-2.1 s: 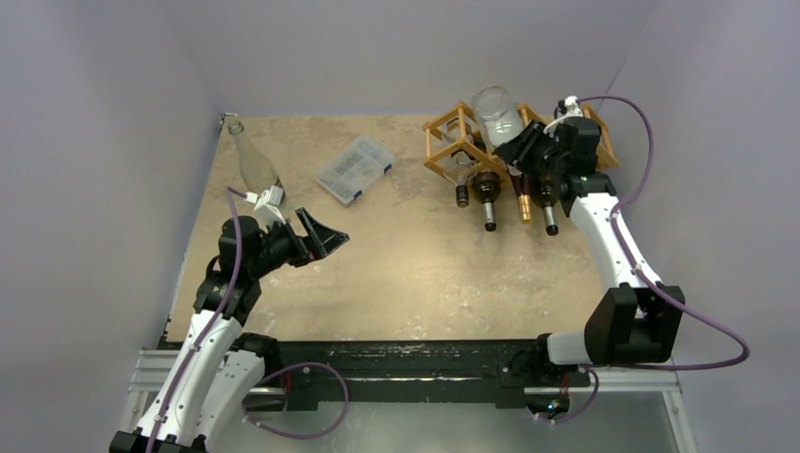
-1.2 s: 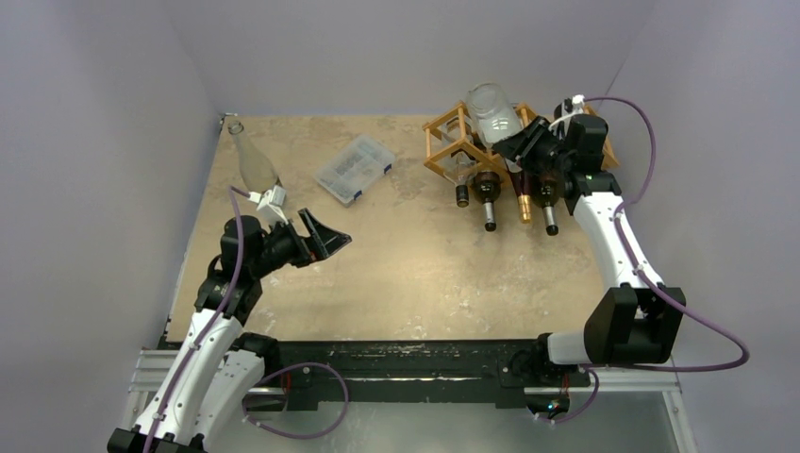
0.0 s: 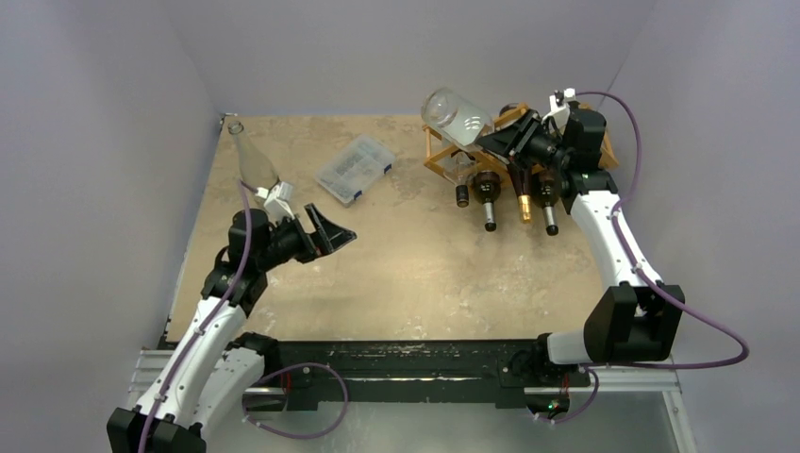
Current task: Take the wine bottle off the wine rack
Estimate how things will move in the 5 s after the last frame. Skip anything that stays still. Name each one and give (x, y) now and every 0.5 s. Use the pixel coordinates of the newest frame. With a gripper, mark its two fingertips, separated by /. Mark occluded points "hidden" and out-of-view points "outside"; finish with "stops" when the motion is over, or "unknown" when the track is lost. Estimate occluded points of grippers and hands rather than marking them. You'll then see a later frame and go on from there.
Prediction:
clear glass bottle with white cap: (464, 123) (461, 124) (458, 125) (457, 126) (451, 131) (437, 150) (421, 184) (415, 218) (417, 234) (417, 244) (411, 257)
robot's left gripper: (334, 243)/(354, 235) (376, 175)/(399, 167) (403, 141)/(412, 137) (414, 143)/(419, 141) (421, 145)/(425, 143) (409, 166)/(413, 165) (397, 203)/(402, 202) (392, 241)/(397, 240) (387, 258)/(392, 258) (366, 248)/(377, 252) (341, 259)/(365, 264)
robot's right gripper: (480, 140)/(485, 145) (478, 141)/(482, 146) (477, 143)/(480, 149) (476, 143)/(480, 149) (472, 147)/(476, 152) (457, 163)/(461, 167) (440, 193)/(446, 194) (434, 229)/(442, 227) (436, 250)/(443, 244) (441, 247)/(445, 237) (440, 258)/(441, 246)

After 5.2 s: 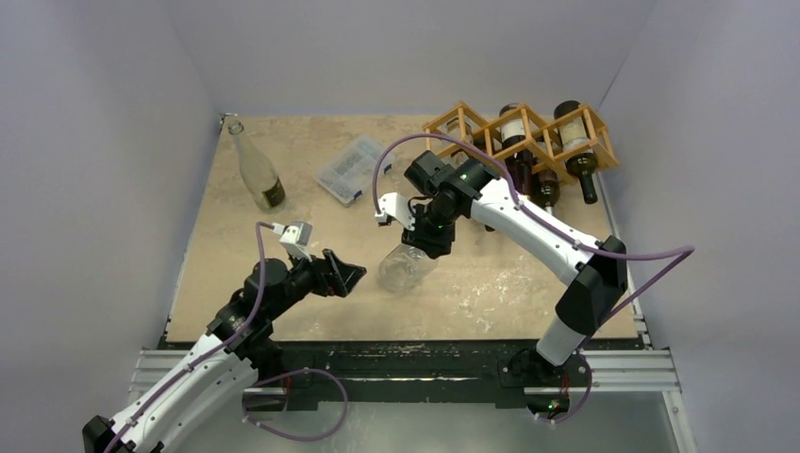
clear glass bottle with white cap: (408, 263) (396, 264) (385, 266) (380, 267) (380, 267) (380, 267) (380, 267) (375, 264) (350, 250) (324, 235) (309, 213)
robot's left gripper: (340, 265)/(365, 270) (341, 269)/(365, 275) (344, 257)/(370, 272) (349, 237)/(375, 260) (359, 226)/(390, 247) (365, 231)/(398, 242) (373, 236)/(385, 239) (371, 236)/(385, 240) (368, 235)/(380, 238) (316, 205)/(329, 206) (297, 181)/(308, 181)
robot's right gripper: (430, 257)/(431, 245) (414, 260)/(414, 234) (412, 270)/(409, 240) (460, 274)/(461, 240) (470, 276)/(474, 241) (469, 269)/(476, 236) stops

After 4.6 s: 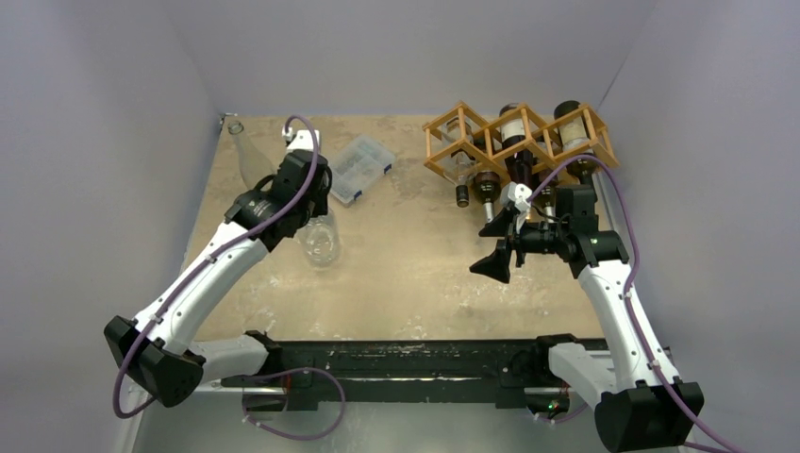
clear glass bottle with white cap: (318, 231) (307, 207) (302, 187) stops
robot's left gripper: (306, 197)/(318, 197) (294, 175)/(306, 175) (291, 151)/(302, 150) (290, 150)/(301, 149) (282, 138)/(303, 136) (266, 127)/(307, 125) (299, 199)/(332, 202) (315, 237)/(342, 246) stops
robot's right gripper: (470, 267)/(478, 235) (470, 267)/(478, 235) (470, 267)/(478, 235) (470, 267)/(478, 235) (470, 266)/(479, 235) (471, 268)/(479, 236) (479, 247)/(491, 213) (505, 213)/(532, 188) (539, 186)/(576, 173) (559, 180)/(597, 174) (571, 178)/(607, 175)

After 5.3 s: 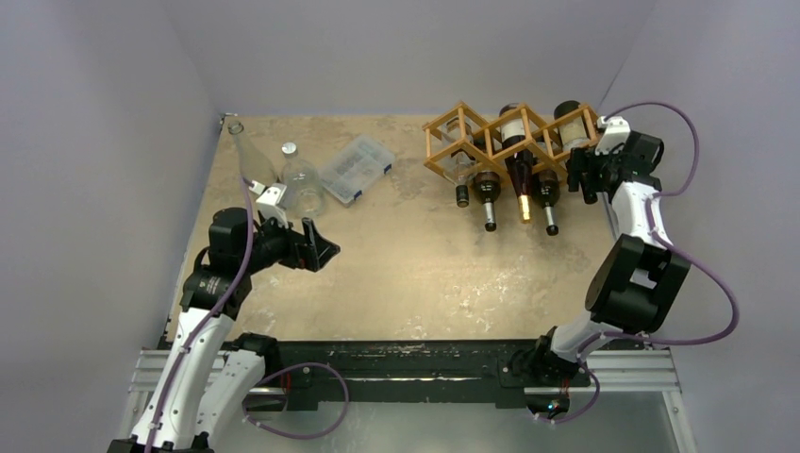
dark green wine bottle with cream label: (576, 145) (576, 145) (576, 145) (576, 145) (577, 145) (577, 149) (581, 163) (582, 167) (583, 169) (584, 175) (586, 184)
robot's right gripper: (570, 179)/(604, 176) (571, 180)/(600, 176) (570, 179)/(593, 175) (572, 181)/(589, 178) (577, 180)/(587, 178) (578, 186)/(588, 185) (580, 200)/(590, 199) (580, 204)/(590, 204) (581, 208)/(591, 208) (581, 214)/(591, 214) (582, 223)/(592, 222)

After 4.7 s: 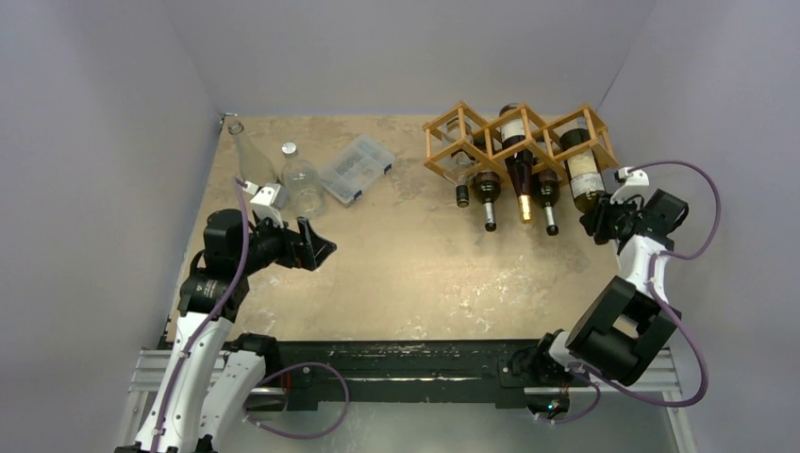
dark green wine bottle with cream label: (585, 179) (586, 189) (588, 198) (585, 200) (581, 200) (573, 197) (567, 188) (558, 184) (536, 182) (489, 196) (467, 230)
robot's left gripper: (306, 238)/(335, 245) (306, 238)/(335, 246) (306, 237)/(334, 246) (305, 237)/(334, 246) (305, 237)/(334, 247) (306, 238)/(335, 248) (310, 237)/(337, 248) (313, 237)/(339, 248) (319, 235)/(342, 249) (325, 236)/(346, 251) (338, 234)/(354, 249)
robot's right gripper: (582, 217)/(591, 217) (581, 227)/(591, 227) (581, 236)/(591, 236) (581, 243)/(592, 244) (578, 243)/(590, 242) (575, 241)/(587, 240) (573, 234)/(584, 231) (565, 230)/(576, 227) (551, 228)/(560, 222) (517, 237)/(523, 228) (503, 259)/(505, 249)

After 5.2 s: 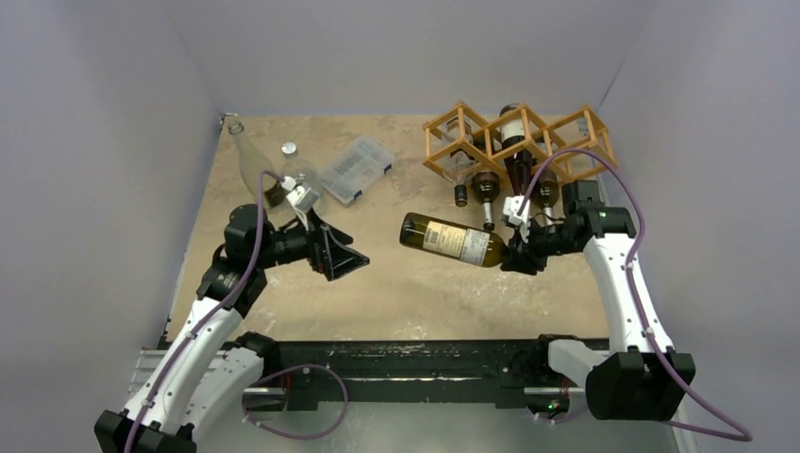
dark green wine bottle with cream label: (460, 241) (449, 261) (444, 266) (444, 266) (444, 264) (444, 263) (444, 263) (440, 266) (429, 269) (419, 274) (419, 277)
robot's left gripper: (353, 240)/(368, 258) (388, 244)/(402, 279) (423, 255)/(427, 298) (444, 248)/(446, 289) (458, 246)/(456, 286) (458, 247)/(456, 284) (457, 251)/(456, 281) (454, 255)/(455, 284) (445, 257)/(448, 286) (433, 263)/(439, 292) (426, 264)/(439, 292)
robot's right gripper: (500, 266)/(502, 255) (491, 278)/(492, 268) (485, 284)/(485, 274) (484, 284)/(483, 274) (483, 283)/(483, 273) (483, 283)/(483, 273) (483, 282)/(483, 272) (482, 284)/(481, 275) (475, 285)/(474, 264) (478, 265)/(477, 241) (482, 265)/(481, 234)

